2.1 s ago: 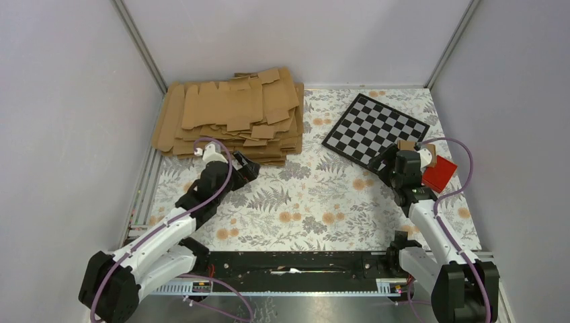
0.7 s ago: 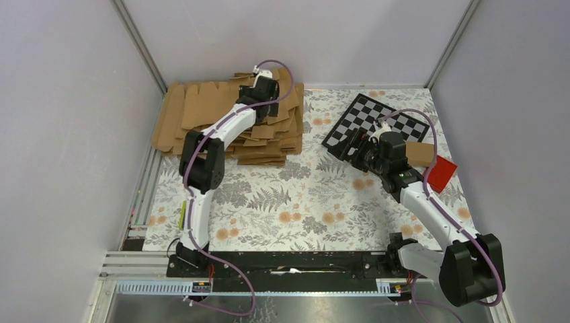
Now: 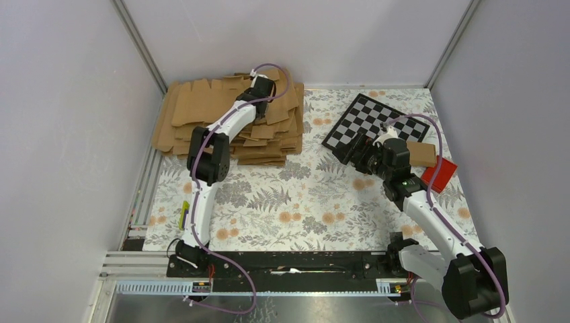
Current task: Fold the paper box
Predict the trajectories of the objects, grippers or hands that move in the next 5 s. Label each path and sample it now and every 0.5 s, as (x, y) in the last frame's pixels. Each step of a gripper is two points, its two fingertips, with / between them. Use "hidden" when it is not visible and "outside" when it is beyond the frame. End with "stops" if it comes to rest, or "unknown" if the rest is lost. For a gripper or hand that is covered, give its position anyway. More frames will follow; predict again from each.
brown cardboard box blank: (213, 102) (210, 102) (209, 102) (209, 102) (209, 102) (210, 102) (225, 100) (282, 100) (318, 153) (331, 177) (335, 178)
robot's left gripper: (248, 114)/(252, 114) (239, 108)/(247, 108) (240, 111)/(262, 112) (240, 114)/(259, 121) (240, 117)/(251, 124) (239, 120)/(241, 122) (249, 109)/(249, 109) (286, 115)/(286, 115) (316, 180)/(316, 180) (330, 194)/(330, 194) (336, 197)/(336, 197)
robot's right gripper: (334, 151)/(351, 158) (334, 151)/(351, 158) (333, 152)/(350, 158) (332, 153)/(349, 160) (332, 154)/(348, 161) (332, 154)/(348, 161) (331, 154)/(348, 161) (331, 152)/(347, 159) (343, 163)/(357, 171) (341, 167)/(357, 179) (347, 164)/(366, 178)

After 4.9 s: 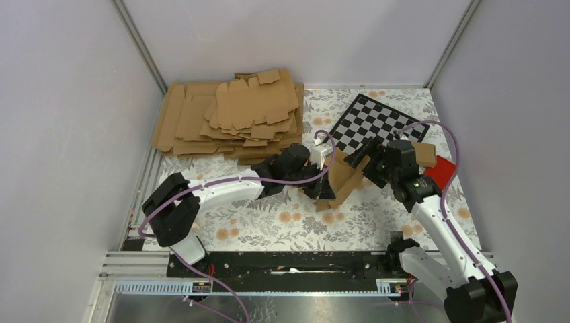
brown cardboard box blank: (335, 178) (336, 179) (336, 181) (329, 185) (324, 189) (325, 189) (327, 188) (320, 184) (316, 181) (316, 186) (313, 182)
robot's left gripper: (335, 197)/(335, 197) (338, 201)/(338, 202) (339, 201)/(343, 206) (294, 171)/(311, 176) (279, 166)/(297, 169) (288, 181)/(296, 182) (295, 176)/(295, 176) (286, 168)/(286, 168) (285, 169)/(285, 169) (278, 182)/(287, 181) (283, 185)/(286, 184)
robot's right gripper: (346, 159)/(364, 172) (351, 177)/(370, 190) (357, 187)/(363, 191) (361, 192)/(361, 192) (360, 195)/(361, 195) (361, 195)/(361, 195) (354, 193)/(367, 199) (342, 196)/(359, 203) (334, 186)/(353, 193) stops

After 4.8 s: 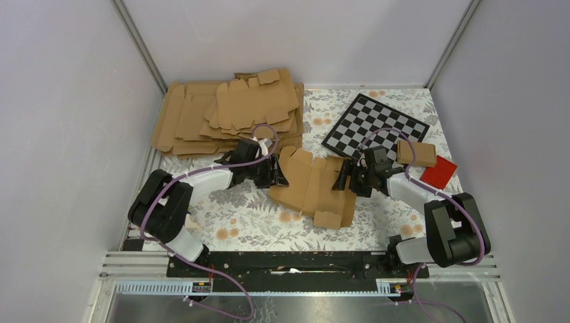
brown cardboard box blank: (314, 186) (310, 175) (310, 175) (308, 173) (307, 171) (309, 172) (305, 166) (305, 169) stops
robot's left gripper: (279, 186)/(288, 184) (281, 175)/(281, 175) (284, 172)/(285, 173) (280, 172)/(280, 172) (278, 170)/(279, 170) (279, 176)/(280, 176) (277, 174)/(278, 174) (274, 176)/(274, 176) (275, 177)/(275, 177) (275, 178)/(275, 178) (271, 181)/(271, 181)
robot's right gripper: (333, 188)/(349, 193) (334, 188)/(353, 193) (325, 177)/(342, 183) (333, 177)/(353, 182) (334, 192)/(351, 199) (328, 192)/(342, 203) (325, 188)/(339, 200) (328, 184)/(344, 194) (327, 191)/(342, 202) (324, 185)/(335, 196) (326, 198)/(335, 205)

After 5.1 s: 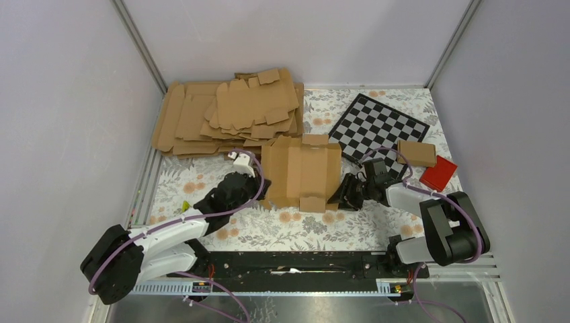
brown cardboard box blank: (301, 172) (296, 162) (295, 158) (292, 155) (291, 158) (291, 157) (303, 161) (308, 163) (312, 166) (314, 168) (317, 177)
robot's left gripper: (270, 181)/(270, 181) (271, 175)/(271, 175) (270, 172)/(270, 172) (262, 170)/(262, 170) (259, 169)/(259, 169) (260, 170)/(261, 170) (279, 178)/(279, 178) (290, 181)/(290, 181) stops
robot's right gripper: (328, 201)/(334, 206) (327, 192)/(328, 193) (325, 187)/(325, 187) (328, 184)/(328, 184) (325, 186)/(325, 186) (327, 185)/(327, 185) (331, 189)/(331, 189) (328, 192)/(328, 192) (327, 193)/(329, 194) (323, 184)/(339, 190) (329, 177)/(344, 180)

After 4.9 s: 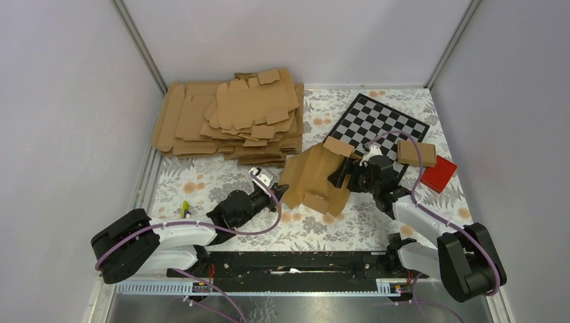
brown cardboard box blank: (317, 177) (318, 177) (316, 174) (309, 171) (305, 169) (302, 168) (303, 165) (301, 158) (295, 161) stops
robot's left gripper: (288, 185)/(288, 185) (288, 185)/(288, 185) (284, 181)/(292, 187) (266, 164)/(281, 171) (259, 144)/(277, 151) (260, 133)/(273, 139) (277, 138)/(279, 140) (285, 147)/(285, 147) (271, 156)/(271, 156) (275, 161)/(275, 161) (276, 163)/(276, 163)
robot's right gripper: (329, 177)/(346, 180) (337, 175)/(350, 177) (345, 177)/(345, 177) (338, 176)/(338, 176) (338, 176)/(338, 176) (337, 176)/(337, 176) (338, 171)/(338, 171) (333, 157)/(333, 157) (322, 152)/(322, 152) (320, 157)/(320, 157) (317, 163)/(322, 162)

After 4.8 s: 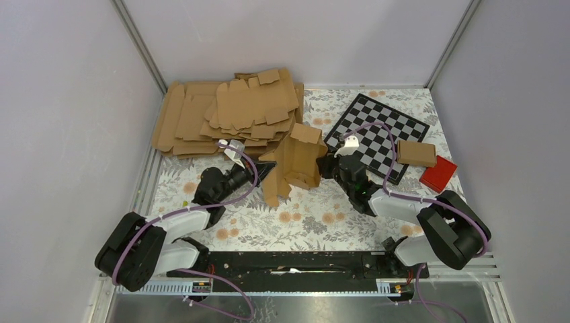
robot's left gripper: (276, 162)/(276, 162) (278, 165)/(278, 165) (282, 166)/(282, 166) (283, 169)/(283, 169) (283, 170)/(283, 170) (284, 171)/(284, 171) stops
robot's right gripper: (317, 159)/(320, 159) (322, 165)/(322, 165) (317, 163)/(317, 163) (313, 176)/(318, 175) (306, 181)/(319, 178) (302, 183)/(317, 179) (303, 182)/(313, 179) (305, 180)/(314, 177) (298, 178)/(319, 171) (298, 185)/(316, 176) (299, 178)/(312, 173)

